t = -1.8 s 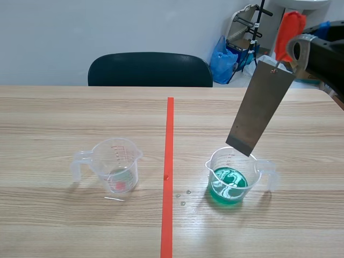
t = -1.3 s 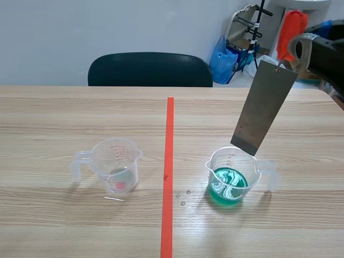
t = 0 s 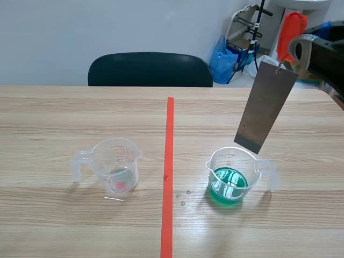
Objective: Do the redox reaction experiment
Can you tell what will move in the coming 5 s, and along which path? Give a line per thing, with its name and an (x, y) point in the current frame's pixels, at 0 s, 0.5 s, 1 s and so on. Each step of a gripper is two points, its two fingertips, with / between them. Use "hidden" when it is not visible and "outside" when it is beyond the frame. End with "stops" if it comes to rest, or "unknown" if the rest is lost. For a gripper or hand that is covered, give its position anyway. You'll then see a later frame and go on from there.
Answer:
robot's left gripper: outside outside outside outside outside outside outside (78, 139)/(78, 139) (196, 139)/(196, 139) (210, 135)/(210, 135) (212, 134)/(212, 134)

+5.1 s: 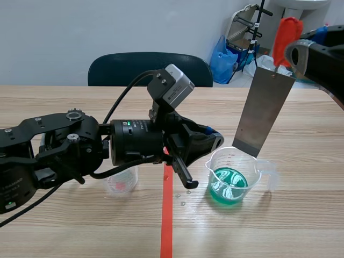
robot's left gripper: (214, 133)/(214, 133) (214, 133)/(214, 133) (103, 123)/(103, 123) outside outside outside stops

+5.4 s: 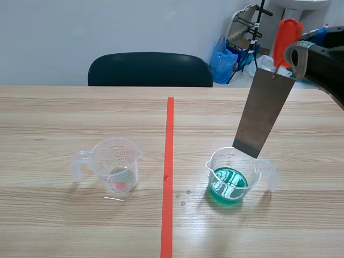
metal strip with red alligator clip: (268, 97) (268, 97) (269, 93) (244, 88) (207, 79) (156, 72) (120, 78) (104, 87) (100, 90) (97, 92) (96, 93)
robot's right gripper: (295, 46)/(297, 45) (295, 46)/(297, 45) (295, 46)/(297, 45) (275, 40)/(276, 39) (219, 29)/(220, 27) (158, 12)/(159, 10) (116, 22)/(117, 21) (98, 33)/(99, 32) (92, 37)/(93, 36) (89, 38)/(90, 37) (89, 38)/(90, 37)

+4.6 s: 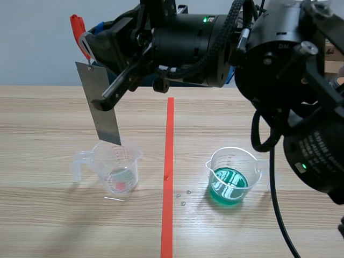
metal strip with red alligator clip: (97, 92) (96, 93) (96, 93) (96, 93) (96, 93) (96, 93) (96, 93) (98, 95) (104, 106) (106, 122) (114, 135)
robot's right gripper: (89, 38)/(90, 37) (89, 38)/(90, 37) (89, 38)/(90, 37) (89, 38)/(90, 37) (89, 38)/(90, 37) (89, 38)/(90, 37) (89, 38)/(90, 37) (89, 38)/(90, 37) (100, 61)/(101, 60) (99, 86)/(100, 85) (110, 102)/(111, 101)

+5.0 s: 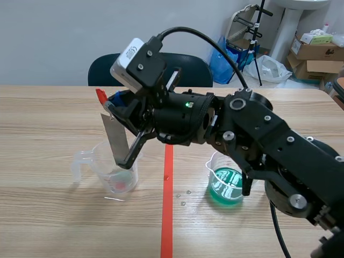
metal strip with red alligator clip: (114, 135) (115, 137) (116, 139) (100, 159) (96, 167) (94, 170) stops
robot's right gripper: (110, 102)/(111, 101) (111, 104)/(112, 103) (111, 105)/(112, 104) (105, 133)/(113, 114) (97, 163)/(115, 108) stops

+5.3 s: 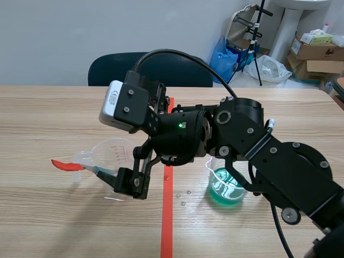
robot's left gripper: outside outside outside outside outside outside/(49, 160) outside/(60, 167) stops
robot's right gripper: (98, 163)/(115, 108) (98, 163)/(115, 108) (107, 152)/(131, 97) (159, 113)/(208, 61) (195, 129)/(262, 74) (209, 130)/(277, 79) (210, 128)/(278, 79) (210, 132)/(277, 83) (211, 136)/(277, 87) stops

